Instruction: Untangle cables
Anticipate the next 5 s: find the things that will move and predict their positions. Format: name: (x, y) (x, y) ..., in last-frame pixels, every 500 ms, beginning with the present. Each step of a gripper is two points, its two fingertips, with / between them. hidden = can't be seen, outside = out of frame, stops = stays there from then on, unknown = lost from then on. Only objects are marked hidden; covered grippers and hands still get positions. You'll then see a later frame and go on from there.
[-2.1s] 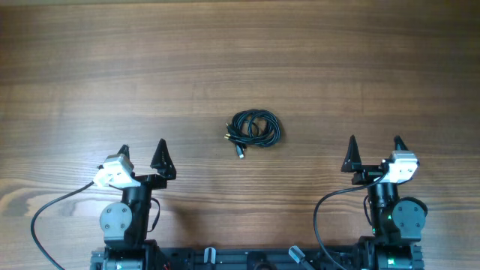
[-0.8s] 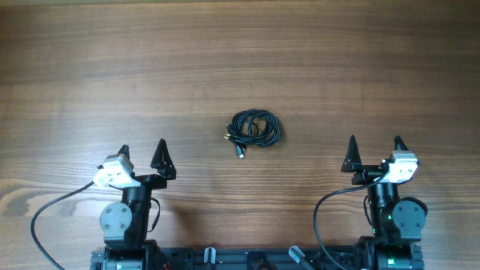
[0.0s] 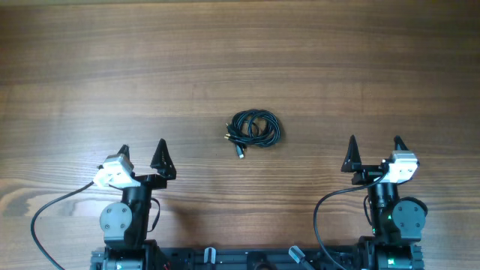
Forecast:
robot's left gripper: (128, 145)/(162, 140) (128, 147)/(163, 141) (128, 133)/(163, 123) (142, 115)/(179, 108) (183, 123)/(218, 121) (189, 122)/(224, 121) stops
robot's right gripper: (352, 137)/(394, 136) (352, 137)/(394, 136) (353, 137)/(394, 136) (352, 137)/(394, 136) (352, 137)/(394, 136) (352, 137)/(394, 136) (353, 137)/(395, 137) (353, 133)/(389, 131) (334, 121)/(362, 124) (305, 118)/(320, 131) (280, 132)/(298, 144)

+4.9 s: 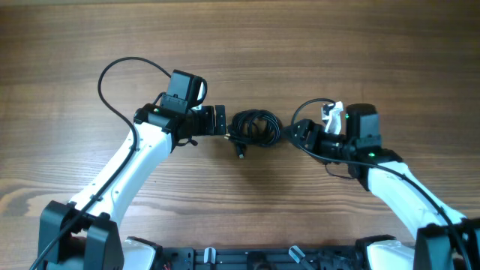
black coiled cable bundle: (253, 130) (253, 130) (253, 130) (253, 130) (251, 130) (241, 126) (230, 127) (227, 144) (229, 157) (230, 158) (231, 150)
robot's left gripper: (189, 121)/(224, 120) (189, 122)/(224, 121) (189, 123)/(224, 121) (189, 123)/(224, 121) (189, 123)/(224, 121) (188, 125)/(223, 124) (188, 117)/(223, 130) (197, 127)/(227, 152) (206, 132)/(233, 161) (219, 146)/(219, 147) (220, 139)/(221, 140)
robot's right gripper: (281, 131)/(299, 143) (269, 130)/(285, 142) (266, 129)/(280, 140) (267, 129)/(279, 139) (265, 135)/(266, 136) (252, 122)/(253, 122) (239, 120)/(240, 119) (244, 136)/(244, 135) (245, 146)/(245, 145) (246, 147)/(245, 145) (247, 152)/(245, 141)

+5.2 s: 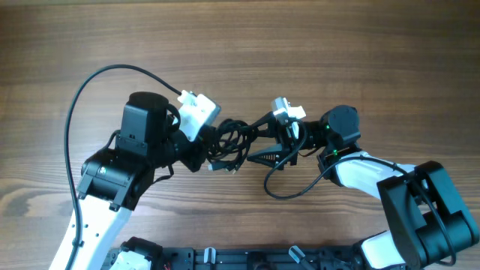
black coiled cable bundle: (231, 144) (224, 119) (217, 99) (214, 96) (212, 92) (208, 89) (208, 88) (211, 89) (214, 90) (218, 93) (218, 93)
robot's left gripper: (217, 131)/(218, 132) (206, 108)/(206, 109) (199, 93)/(200, 93) (198, 91)/(198, 91) (198, 92)/(198, 92) (186, 88)/(187, 87) (189, 88)/(189, 88) (193, 89)/(193, 88) (193, 91)/(194, 91) (200, 93)/(201, 93) (203, 94)/(204, 94)
robot's right gripper: (248, 158)/(243, 135) (244, 148)/(246, 134) (234, 141)/(239, 136) (225, 129)/(236, 126) (228, 121)/(240, 120) (227, 127)/(239, 126) (226, 129)/(237, 127) (227, 126)/(240, 127) (227, 126)/(240, 126) (229, 121)/(243, 123) (229, 119)/(243, 120)

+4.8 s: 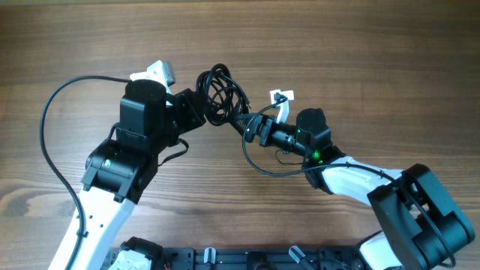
black coiled cable bundle: (221, 95) (214, 90) (215, 89) (221, 92) (225, 95) (224, 93) (222, 90) (221, 88) (221, 90) (227, 92) (232, 100)
robot's left gripper: (204, 95)/(204, 95) (196, 91)/(196, 90) (198, 89)/(198, 89) (202, 93)/(202, 93) (209, 96)/(209, 95) (196, 88)/(196, 88) (202, 90)/(202, 90) (202, 89)/(202, 89) (202, 92)/(202, 92) (209, 96)/(209, 96) (218, 102)/(218, 102)
robot's right gripper: (230, 119)/(244, 120) (228, 122)/(242, 123) (228, 123)/(242, 124) (230, 120)/(244, 121) (237, 112)/(252, 116) (234, 121)/(247, 123) (235, 120)/(248, 122) (236, 119)/(251, 123) (236, 117)/(251, 119) (239, 110)/(254, 114) (242, 107)/(256, 116)

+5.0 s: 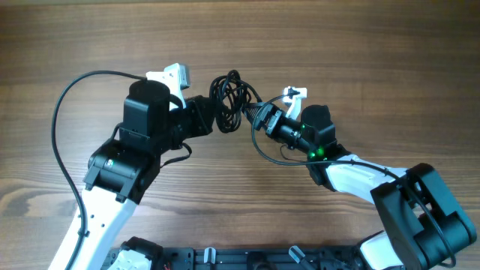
black coiled cable bundle: (232, 100) (239, 101) (236, 101) (236, 101) (240, 103) (229, 95) (208, 86) (213, 89) (214, 91) (221, 90) (216, 85)
robot's left gripper: (218, 102)/(218, 102) (224, 104)/(224, 104) (221, 105)/(222, 105) (222, 106)/(223, 106) (228, 105)/(228, 105) (231, 102)/(232, 102) (184, 85)/(184, 84) (193, 88)/(193, 88) (193, 89)/(193, 89) (205, 90)/(206, 90) (192, 83)/(192, 83)
robot's right gripper: (242, 107)/(256, 116) (245, 101)/(259, 112) (251, 92)/(263, 104) (255, 84)/(265, 98) (248, 93)/(259, 107) (248, 94)/(260, 107) (232, 106)/(245, 100) (234, 101)/(240, 96) (241, 94)/(242, 94) (239, 96)/(247, 96) (238, 101)/(248, 103)

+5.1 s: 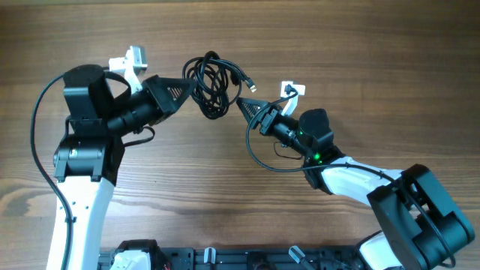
black coiled cable bundle: (215, 84) (215, 88) (225, 96) (226, 97) (218, 89) (234, 92) (250, 94) (250, 95) (241, 99) (234, 98) (231, 92)
robot's left gripper: (193, 83)/(194, 83) (194, 92)/(194, 92) (204, 105)/(204, 105) (205, 96)/(205, 97) (193, 86)/(194, 86) (227, 93)/(227, 93) (247, 104)/(247, 105) (252, 94)/(252, 94) (239, 72)/(239, 72) (233, 63)/(233, 63) (228, 63)/(228, 63)
robot's right gripper: (238, 101)/(248, 103) (262, 81)/(271, 85) (268, 72)/(275, 70) (256, 93)/(259, 84) (249, 99)/(253, 96) (245, 97)/(249, 101) (252, 89)/(256, 98) (253, 101)/(260, 111) (247, 106)/(254, 115) (236, 119)/(245, 126) (234, 114)/(243, 118)

